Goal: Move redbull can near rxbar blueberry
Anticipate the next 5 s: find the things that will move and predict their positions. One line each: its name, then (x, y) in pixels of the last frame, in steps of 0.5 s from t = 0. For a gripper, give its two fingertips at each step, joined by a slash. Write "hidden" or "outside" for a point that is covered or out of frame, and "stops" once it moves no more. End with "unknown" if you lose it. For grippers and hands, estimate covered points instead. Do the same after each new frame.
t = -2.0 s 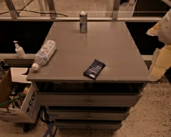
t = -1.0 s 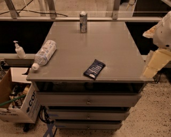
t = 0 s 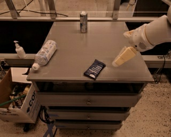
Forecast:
robot gripper: (114, 64)/(124, 34) (110, 57)/(121, 30) (106, 49)/(118, 26) (100, 46)/(114, 25) (94, 43)/(109, 25) (89, 41)/(106, 24) (87, 39)/(104, 24) (83, 33)/(101, 20) (77, 26)/(94, 17) (74, 24)/(88, 17) (77, 24)/(87, 18)

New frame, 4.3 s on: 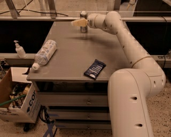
silver and blue Red Bull can: (83, 22) (84, 23) (85, 23) (87, 23) (89, 19) (90, 20) (93, 25) (96, 31) (100, 39) (102, 45) (102, 49)
robot gripper: (72, 24)/(88, 16) (76, 24)/(87, 18) (79, 24)/(87, 19) (82, 24)/(87, 20) (84, 20)/(88, 17) (84, 22)/(88, 18) (87, 27)/(90, 22) (90, 33)/(94, 28) (94, 40)/(98, 36) (95, 46)/(100, 42) (96, 51)/(100, 46)

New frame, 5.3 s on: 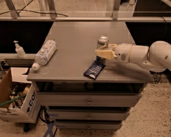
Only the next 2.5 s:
robot gripper: (96, 52)/(100, 47) (95, 52)/(100, 47) (95, 52)/(100, 47) (95, 58)/(105, 45) (96, 61)/(109, 44) (98, 61)/(112, 44)

